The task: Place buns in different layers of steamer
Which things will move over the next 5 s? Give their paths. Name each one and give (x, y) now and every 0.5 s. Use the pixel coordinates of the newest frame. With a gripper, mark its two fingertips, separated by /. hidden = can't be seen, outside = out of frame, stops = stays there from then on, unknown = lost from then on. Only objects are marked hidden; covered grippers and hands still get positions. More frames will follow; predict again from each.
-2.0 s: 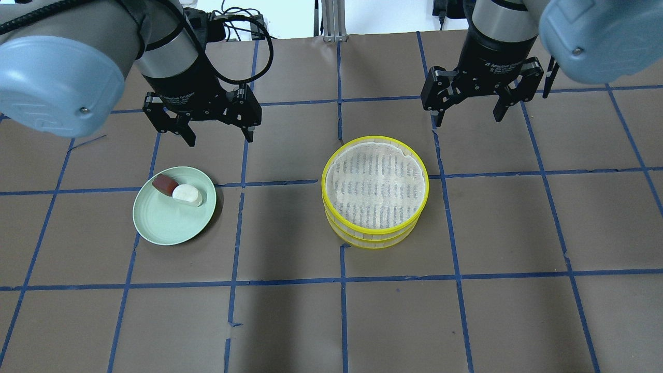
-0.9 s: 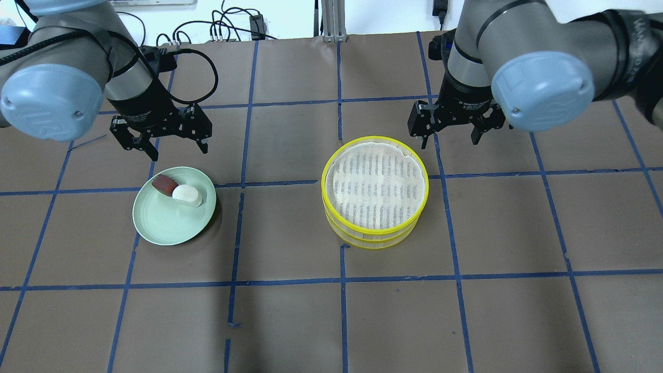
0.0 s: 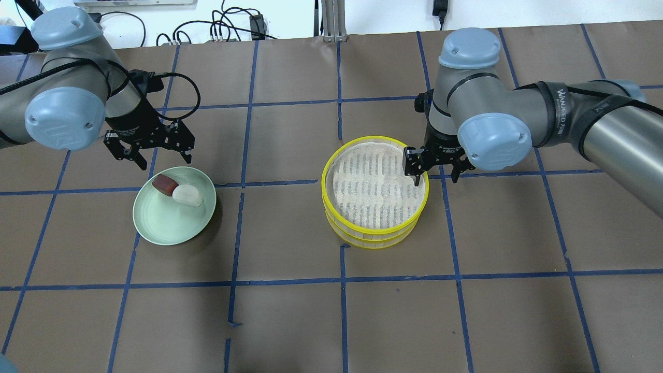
yellow-rimmed steamer layer: (375, 188) (383, 190) (388, 183) (415, 160) (434, 145) (441, 140) (444, 137) (450, 136) (450, 137) (448, 137) (442, 143)
white bun: (187, 195) (187, 195) (187, 195) (187, 195) (188, 194) (208, 182) (236, 166) (334, 176) (351, 188) (361, 208) (382, 211)
robot's left gripper: (149, 167)/(189, 161) (154, 171)/(190, 164) (166, 179)/(198, 164) (178, 194)/(206, 175) (178, 202)/(202, 186) (186, 191)/(190, 189) (226, 165)/(228, 163) (335, 173)/(337, 172) (360, 190)/(370, 182) (346, 193)/(377, 169) (321, 184)/(353, 161)
robot's right gripper: (418, 181)/(452, 178) (429, 186)/(440, 185) (437, 177)/(441, 177) (464, 157)/(468, 156) (492, 140)/(497, 140) (497, 136)/(501, 136) (501, 133)/(505, 133) (507, 134)/(511, 134) (507, 134)/(511, 134) (506, 135)/(510, 135) (502, 138)/(506, 138)

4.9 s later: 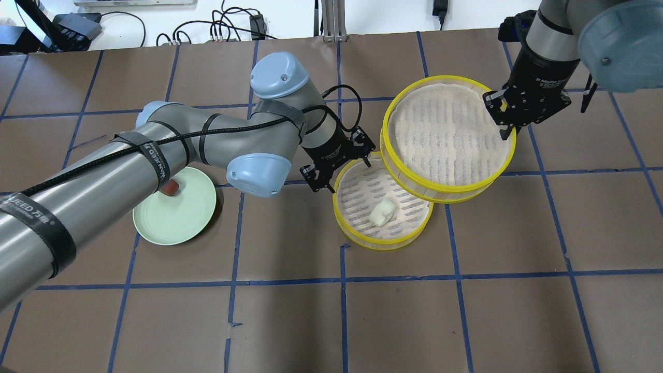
yellow-rimmed steamer layer: (448, 139) (419, 160) (397, 180) (383, 191) (380, 193) (383, 184) (386, 185) stops
reddish-brown bun: (165, 184) (165, 184) (165, 184) (165, 184) (165, 184) (169, 183) (167, 181) (164, 179) (174, 170) (187, 159) (204, 150)
robot's left gripper: (333, 188)/(365, 164) (247, 163)/(278, 140) (163, 162)/(197, 143) (155, 186)/(186, 166) (161, 195)/(188, 178) (170, 189)/(177, 184) (170, 184)/(173, 183) (169, 183)/(171, 181) (157, 167)/(160, 166) (182, 154)/(186, 152) (199, 154)/(203, 152)
robot's right gripper: (504, 136)/(508, 136) (474, 155)/(479, 155) (448, 177)/(451, 177) (432, 188)/(436, 188) (430, 189)/(434, 189) (433, 178)/(436, 178) (435, 176)/(438, 176) (436, 183)/(439, 182) stops

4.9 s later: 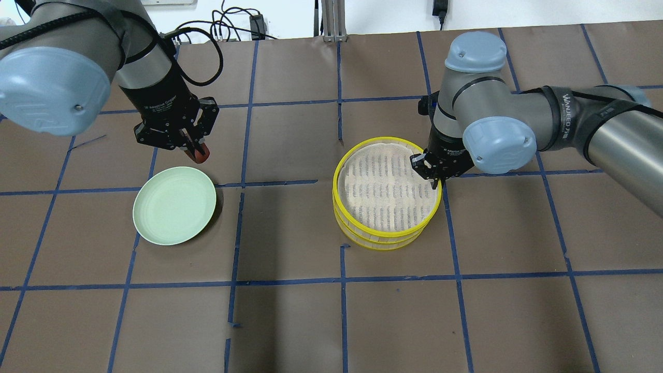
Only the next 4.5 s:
reddish-brown bun: (197, 150) (233, 151) (270, 153) (322, 160) (343, 180) (361, 191) (376, 188) stops
robot's left gripper: (198, 154)/(201, 152) (201, 155)/(205, 153) (237, 155)/(240, 153) (333, 161)/(336, 159) (366, 175)/(373, 171) (352, 182)/(386, 159) (324, 169)/(362, 146) (227, 142)/(277, 130) (175, 122)/(227, 122) (175, 122)/(227, 122)
robot's right gripper: (435, 185)/(439, 185) (427, 184)/(443, 183) (431, 163)/(476, 161) (464, 135)/(519, 135) (469, 122)/(525, 122) (468, 120)/(525, 121) (468, 116)/(525, 117) (468, 116)/(525, 116) (473, 112)/(529, 110) (473, 111)/(530, 109)

